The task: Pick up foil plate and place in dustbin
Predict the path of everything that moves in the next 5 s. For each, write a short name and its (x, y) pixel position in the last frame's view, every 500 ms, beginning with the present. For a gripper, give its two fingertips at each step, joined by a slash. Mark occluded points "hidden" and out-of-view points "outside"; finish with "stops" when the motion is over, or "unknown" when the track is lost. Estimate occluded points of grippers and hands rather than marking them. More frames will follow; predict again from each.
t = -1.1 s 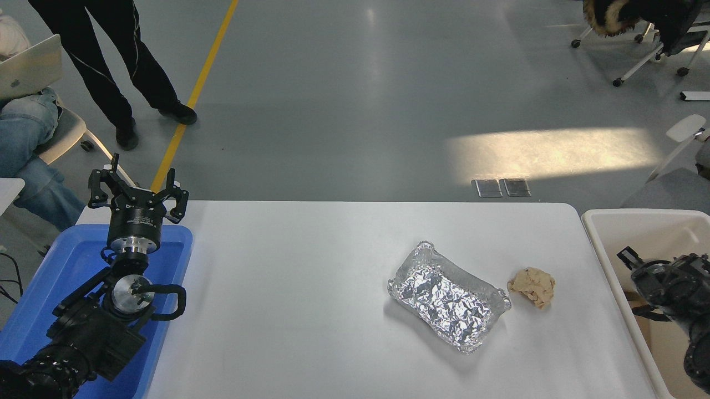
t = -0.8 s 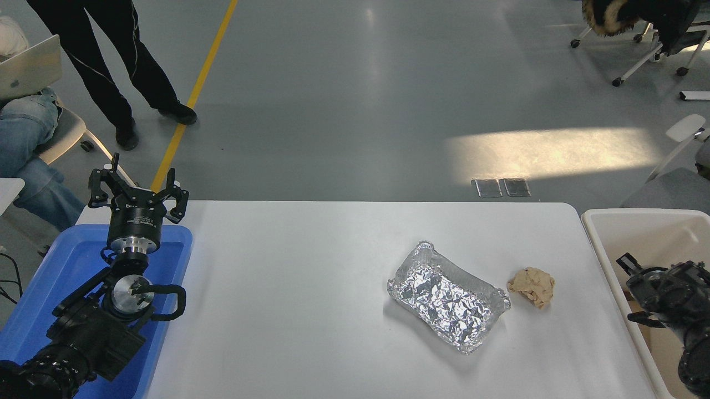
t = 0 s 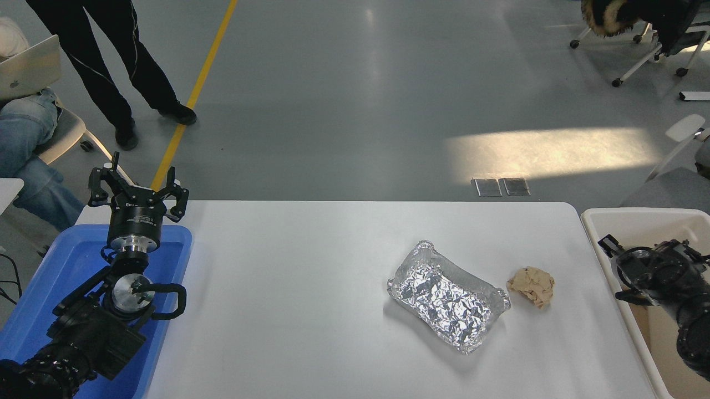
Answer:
foil tray: (448, 297) (448, 297) (448, 297) (448, 297) (448, 297) (448, 297) (448, 297) (448, 297) (448, 297) (443, 294) (435, 256)
robot's right gripper: (610, 251)/(630, 272) (558, 202)/(595, 227) (519, 204)/(571, 219) (489, 195)/(553, 207) (486, 222)/(545, 234) (494, 277)/(543, 300) (486, 318)/(527, 347) (481, 318)/(514, 346) (489, 330)/(489, 330) (486, 325)/(486, 325) (495, 282)/(495, 282)

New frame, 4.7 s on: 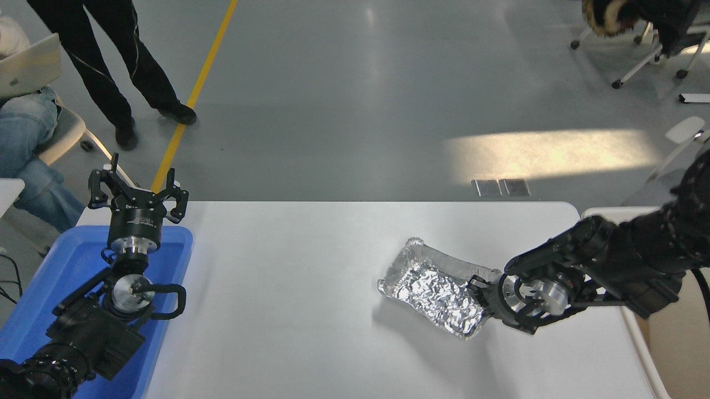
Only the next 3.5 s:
foil tray: (440, 287) (431, 235) (436, 197) (504, 211) (583, 226) (657, 257) hidden hidden
robot's right gripper: (490, 316)/(490, 316) (495, 249)/(495, 249) (506, 216)/(506, 216) (571, 234)/(571, 234) (639, 262)/(639, 262) outside outside outside

